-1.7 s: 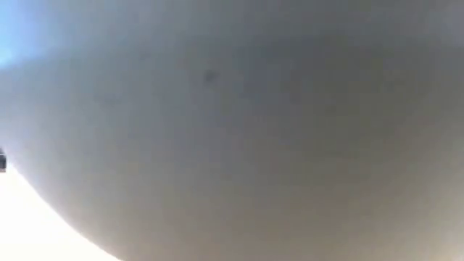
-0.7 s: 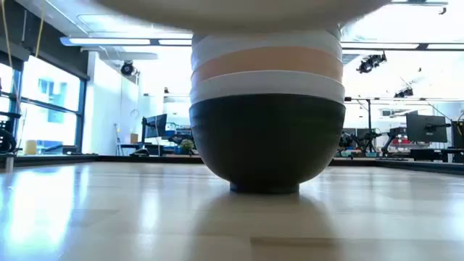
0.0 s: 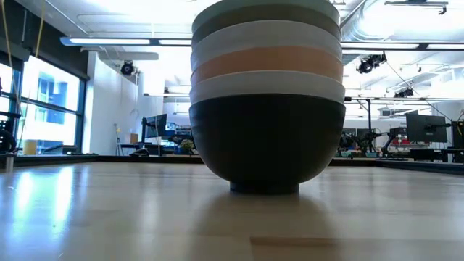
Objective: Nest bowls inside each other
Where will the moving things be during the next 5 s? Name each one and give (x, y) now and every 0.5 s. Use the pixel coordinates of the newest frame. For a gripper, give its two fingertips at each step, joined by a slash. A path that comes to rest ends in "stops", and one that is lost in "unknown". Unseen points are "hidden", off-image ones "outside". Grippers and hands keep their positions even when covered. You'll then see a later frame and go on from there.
white bowl: hidden hidden hidden (258, 0) (261, 0) (261, 0) (261, 0) (260, 8) (261, 11) (266, 20) (267, 22)

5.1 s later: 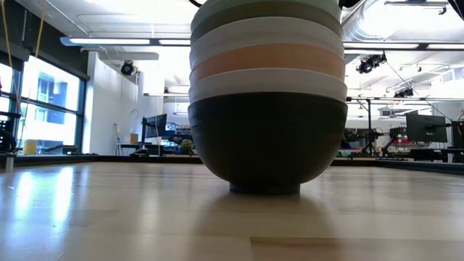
white bowl: (267, 22) (268, 16) (266, 19) (263, 28) (257, 27) (251, 23) (245, 19) stops
black bowl: (268, 141) (268, 141) (269, 141) (266, 141) (259, 141) (252, 140) (244, 138) stops
white bowl: (268, 120) (268, 120) (269, 120) (266, 119) (260, 117) (252, 116) (245, 114) stops
peach bowl: (268, 98) (268, 98) (269, 98) (266, 97) (260, 95) (252, 92) (245, 89) stops
white bowl: (267, 75) (267, 75) (269, 75) (265, 74) (259, 71) (252, 67) (245, 64) stops
olive bowl: (267, 59) (267, 59) (268, 59) (265, 58) (259, 55) (252, 51) (244, 48) stops
light green bowl: (266, 47) (267, 47) (268, 47) (265, 45) (258, 42) (252, 38) (245, 34) stops

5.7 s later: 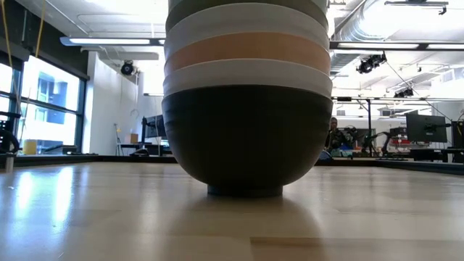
left gripper: outside outside outside outside outside outside outside outside outside (141, 2)/(151, 5) (137, 6)/(147, 17)

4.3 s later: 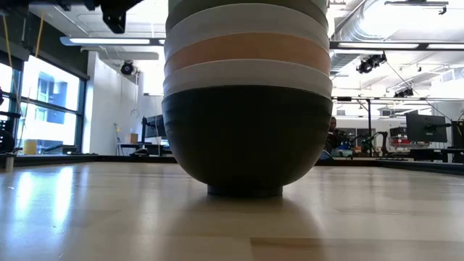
left gripper: (142, 0)/(152, 0) (138, 5)/(149, 12) (134, 9)/(145, 24) (126, 7)/(137, 21) (118, 4)/(128, 13) (109, 1)/(119, 6) (109, 12)/(119, 21) (112, 26)/(121, 39) (115, 37)/(124, 51) (117, 41)/(125, 55) (117, 41)/(125, 56)

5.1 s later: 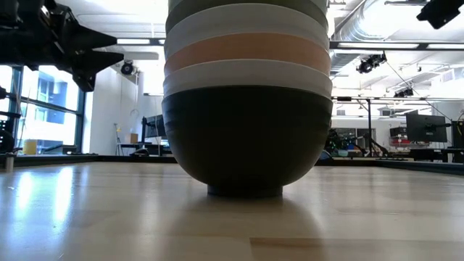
right gripper: outside outside outside outside (403, 0)/(424, 0) (413, 0)/(439, 0) (404, 21)/(423, 14) (387, 39)/(398, 28) (371, 48)/(377, 38) (371, 51)/(379, 41) (372, 54)/(381, 44)

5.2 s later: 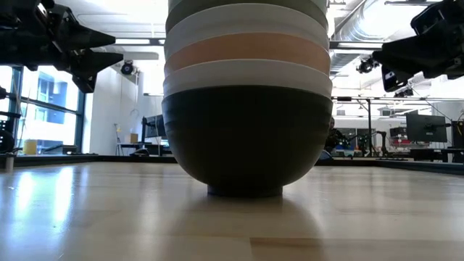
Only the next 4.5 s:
left gripper: (116, 40)/(124, 57) (113, 42)/(122, 57) (117, 50)/(124, 61) (117, 50)/(124, 59) (115, 48)/(123, 56) (113, 47)/(123, 55) stops
right gripper: (372, 55)/(382, 45) (371, 59)/(381, 50) (368, 62)/(374, 55) stops

